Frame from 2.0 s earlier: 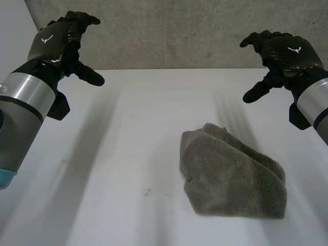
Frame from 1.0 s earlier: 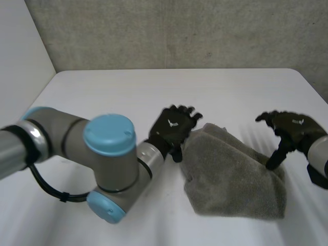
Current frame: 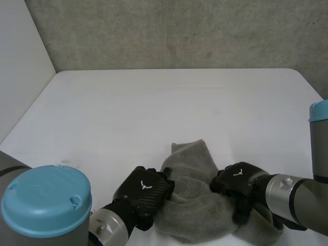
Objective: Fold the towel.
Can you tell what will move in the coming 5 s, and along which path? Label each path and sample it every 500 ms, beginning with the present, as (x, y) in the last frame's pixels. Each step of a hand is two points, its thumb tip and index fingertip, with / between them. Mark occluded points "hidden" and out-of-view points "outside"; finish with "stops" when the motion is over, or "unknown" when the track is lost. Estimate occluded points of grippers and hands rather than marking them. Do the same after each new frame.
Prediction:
gray towel: (209, 202) (205, 198) (190, 154) (174, 111) (159, 68) (164, 109) (169, 151) (171, 159) stops
left hand: (150, 226)/(170, 171) (106, 181)/(124, 135) (109, 152)/(124, 110) (112, 122)/(124, 86) (115, 93)/(124, 61) (123, 121)/(136, 91) (132, 149)/(149, 121) (143, 161)/(160, 137) (119, 158)/(137, 137) (117, 161)/(135, 140) (123, 168)/(140, 146)
right hand: (238, 221)/(212, 189) (221, 156)/(194, 115) (216, 133)/(193, 99) (210, 110)/(191, 83) (204, 87)/(190, 67) (216, 130)/(200, 110) (227, 172)/(211, 153) (231, 179)/(216, 161) stops

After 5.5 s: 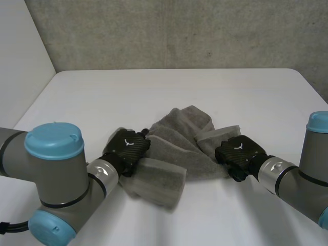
gray towel: (170, 156) (167, 149) (162, 148) (164, 158) (163, 157) (162, 157) (164, 157) (168, 158) (173, 158) stops
left hand: (129, 174)/(146, 151) (93, 152)/(105, 131) (78, 152)/(91, 132) (105, 194)/(128, 164) (118, 176)/(137, 151) (131, 159)/(147, 138) (139, 151)/(154, 132) (141, 156)/(160, 135) (144, 161)/(166, 138) (144, 165)/(167, 143) (141, 167)/(160, 149)
right hand: (233, 178)/(218, 160) (235, 176)/(220, 158) (234, 177)/(219, 159) (240, 166)/(225, 149) (242, 159)/(228, 141) (244, 151)/(231, 134) (244, 151)/(231, 133) (243, 160)/(225, 140) (242, 170)/(219, 148) (241, 175)/(215, 152) (243, 174)/(214, 150)

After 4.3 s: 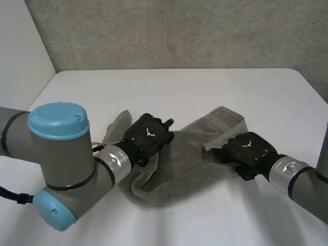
gray towel: (175, 159) (174, 158) (174, 158) (173, 150) (174, 133) (181, 107) (175, 101) (159, 110) (133, 107) (138, 118) (171, 146)
left hand: (145, 164)/(169, 140) (142, 166)/(163, 147) (139, 168)/(157, 153) (118, 153)/(135, 138) (86, 116)/(102, 97) (76, 56)/(88, 41) (96, 69)/(103, 58) (101, 149)/(109, 136) (94, 59)/(105, 45) (85, 53)/(96, 41) (95, 103)/(105, 92)
right hand: (241, 175)/(215, 153) (242, 174)/(214, 151) (244, 173)/(213, 148) (248, 158)/(223, 137) (257, 125)/(242, 109) (263, 71)/(249, 56) (246, 81)/(236, 70) (238, 173)/(230, 166) (192, 149)/(181, 111) (209, 114)/(197, 91) (244, 131)/(227, 119)

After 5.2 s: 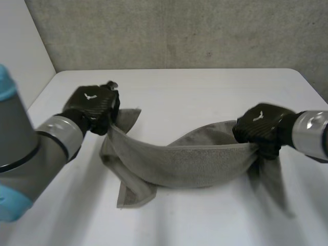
gray towel: (190, 161) (177, 44) (180, 97) (182, 139) (180, 140) (179, 140) (179, 140) (179, 140) (179, 140) (179, 140) (179, 144)
left hand: (104, 132)/(113, 121) outside outside (105, 157)/(122, 126) (89, 183)/(111, 159) (81, 189)/(100, 166) (80, 187)/(97, 165) (83, 176)/(95, 162) (84, 179)/(98, 161) (84, 175)/(97, 160) (80, 177)/(92, 163)
right hand: (259, 153)/(239, 141) (271, 16)/(264, 3) (253, 102)/(242, 88) (240, 171)/(224, 157) (241, 173)/(226, 160) (240, 175)/(225, 162) (240, 176)/(225, 162) (240, 177)/(224, 162) (240, 177)/(224, 163) (239, 178)/(224, 164) (248, 180)/(235, 167)

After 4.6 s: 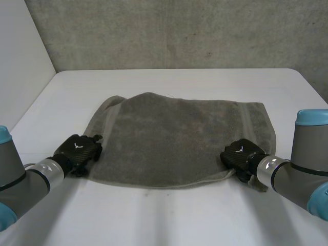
gray towel: (179, 140) (179, 145) (178, 149) (177, 153) (180, 159) (181, 150) (181, 144) (180, 143) (180, 143) (179, 144) (181, 148)
left hand: (84, 174)/(96, 159) (78, 178)/(91, 163) (73, 182)/(85, 167) (67, 186)/(79, 171) (71, 186)/(84, 172) (89, 148)/(99, 137) (98, 136)/(111, 108) (93, 123)/(108, 83) (88, 146)/(104, 102) (89, 150)/(105, 106) (89, 148)/(105, 103)
right hand: (239, 178)/(224, 164) (251, 180)/(237, 168) (262, 183)/(250, 172) (274, 186)/(263, 176) (298, 173)/(281, 158) (273, 137)/(260, 122) (264, 132)/(248, 104) (272, 124)/(253, 87) (280, 162)/(265, 134) (271, 159)/(260, 146) (221, 167)/(200, 146)

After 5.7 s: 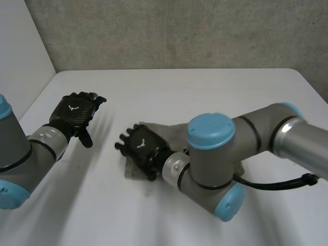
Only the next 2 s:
gray towel: (183, 152) (177, 152) (170, 153) (165, 153) (163, 156)
left hand: (90, 146)/(106, 100) (98, 145)/(115, 97) (107, 144)/(125, 95) (118, 140)/(136, 89) (142, 124)/(150, 72)
right hand: (152, 178)/(116, 146) (150, 176)/(121, 149) (148, 174)/(126, 151) (155, 168)/(138, 145) (197, 150)/(179, 101)

